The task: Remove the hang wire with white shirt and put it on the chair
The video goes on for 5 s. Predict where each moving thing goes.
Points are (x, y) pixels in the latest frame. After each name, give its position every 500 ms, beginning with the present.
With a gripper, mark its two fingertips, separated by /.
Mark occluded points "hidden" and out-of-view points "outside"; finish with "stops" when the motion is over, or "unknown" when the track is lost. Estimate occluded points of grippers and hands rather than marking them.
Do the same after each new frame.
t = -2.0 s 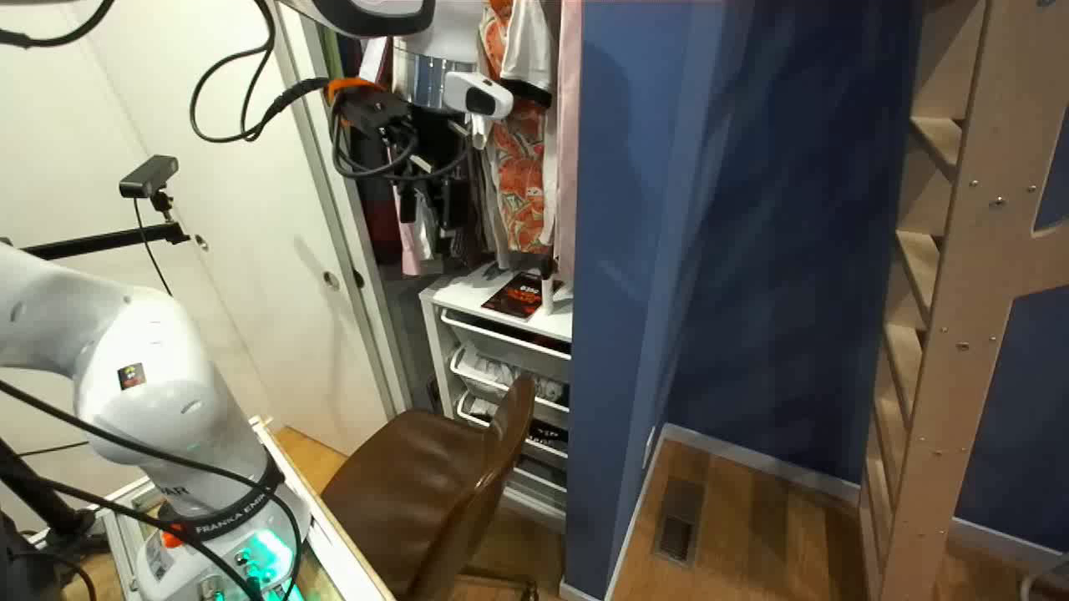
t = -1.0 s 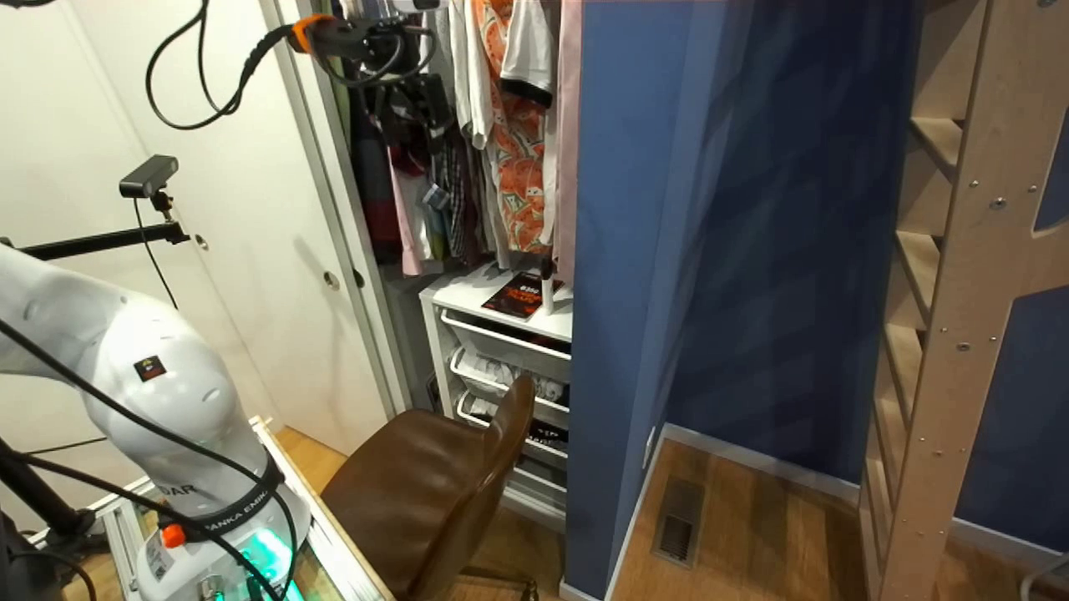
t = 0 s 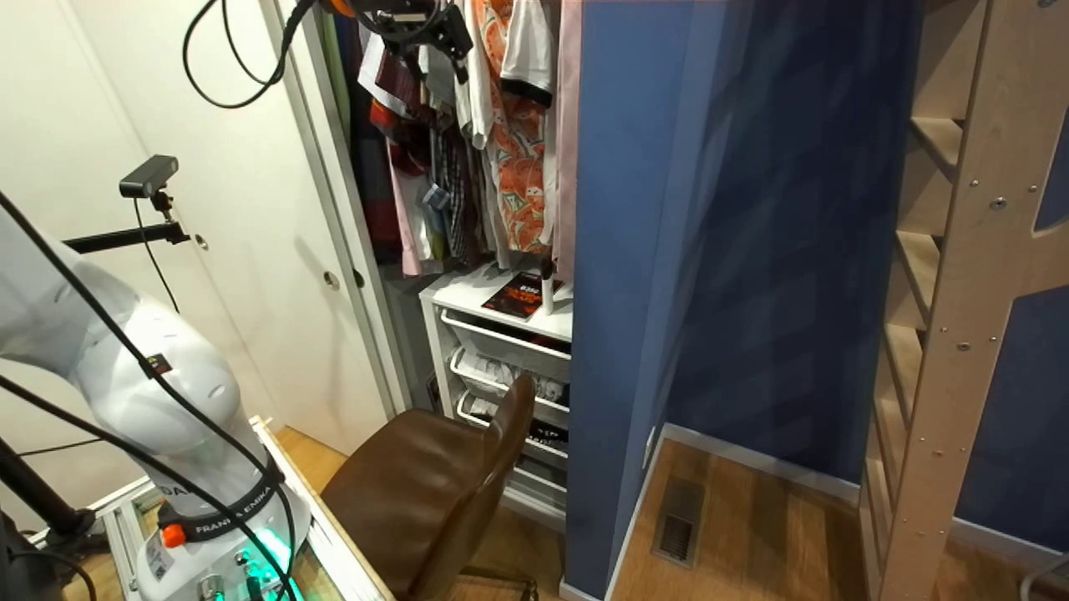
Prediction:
gripper: (465, 78)/(424, 78) (503, 7)/(463, 10) outside outside outside outside outside outside outside outside outside

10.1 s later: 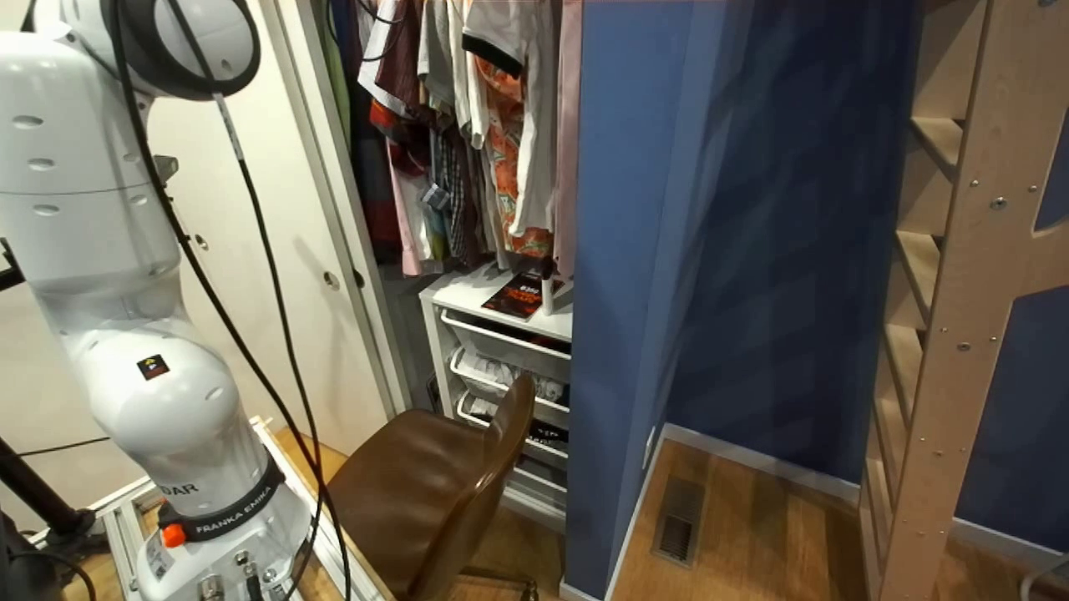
white shirt on wooden hanger: (523, 83) (514, 94) (504, 106) (486, 121) (460, 135) (451, 137) (448, 146) (419, 178) (398, 215) (394, 248) (399, 274)
gripper: outside outside outside outside outside outside (434, 16)/(429, 14) (410, 38)/(406, 36) (382, 89)/(378, 86) (375, 131)/(371, 127) (379, 165)/(375, 161)

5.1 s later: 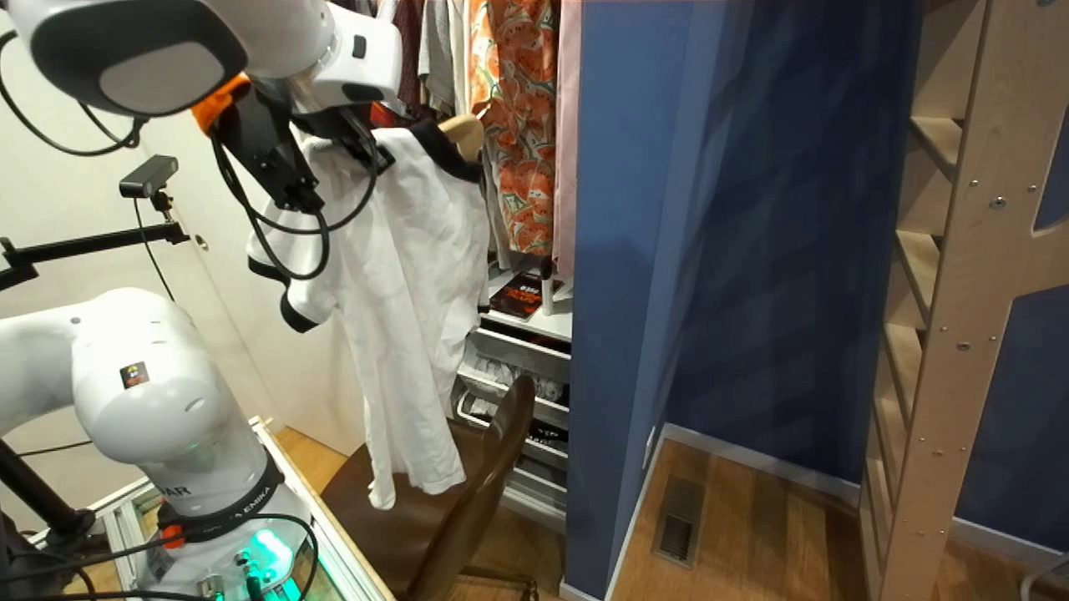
white shirt on wooden hanger: (399, 277) (400, 313) (416, 326) (440, 332) (448, 347) (449, 364) (456, 379) (463, 394) (473, 410) (475, 420) (474, 432)
gripper: (380, 173)/(376, 169) (384, 213)/(380, 210) (404, 227)/(401, 223) (428, 237)/(425, 234) (440, 252)/(436, 249) (444, 267)/(441, 264) (457, 284)/(454, 280) (469, 311)/(466, 308) (494, 336)/(491, 334) (496, 345)/(493, 343) (494, 380)/(491, 377)

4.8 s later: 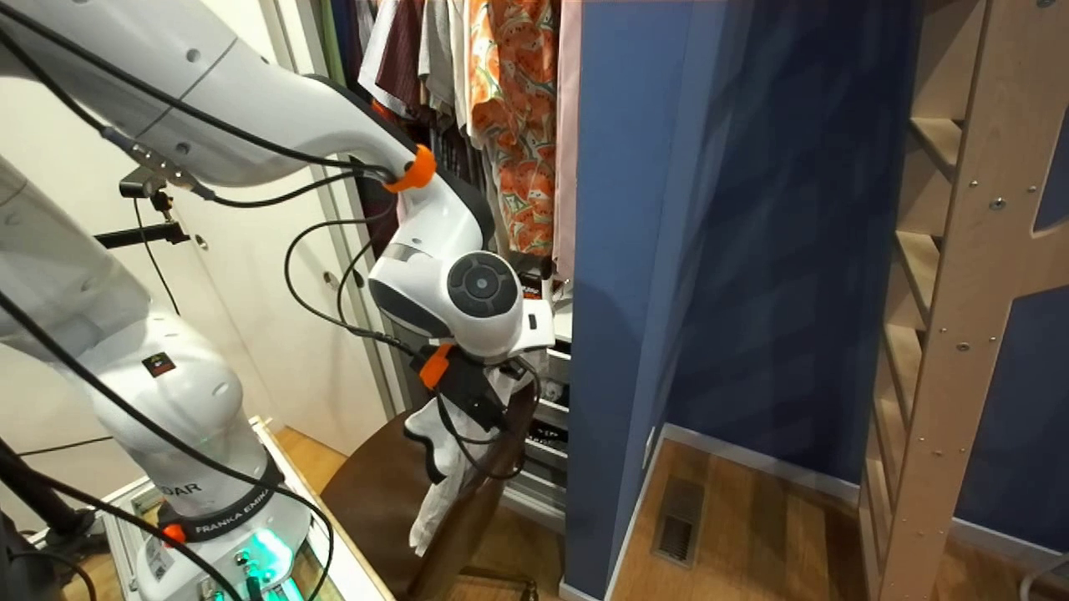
white shirt on wooden hanger: (474, 426) (476, 439) (480, 448) (484, 456) (487, 461) stops
gripper: (495, 365)/(492, 362) (495, 391)/(492, 388) (498, 403)/(495, 400) (517, 433)/(505, 420) (537, 444)/(508, 413) (556, 434)/(518, 405) (585, 406)/(540, 385) (577, 402)/(530, 376) (520, 354)/(476, 320) (507, 321)/(460, 289) (507, 314)/(459, 283)

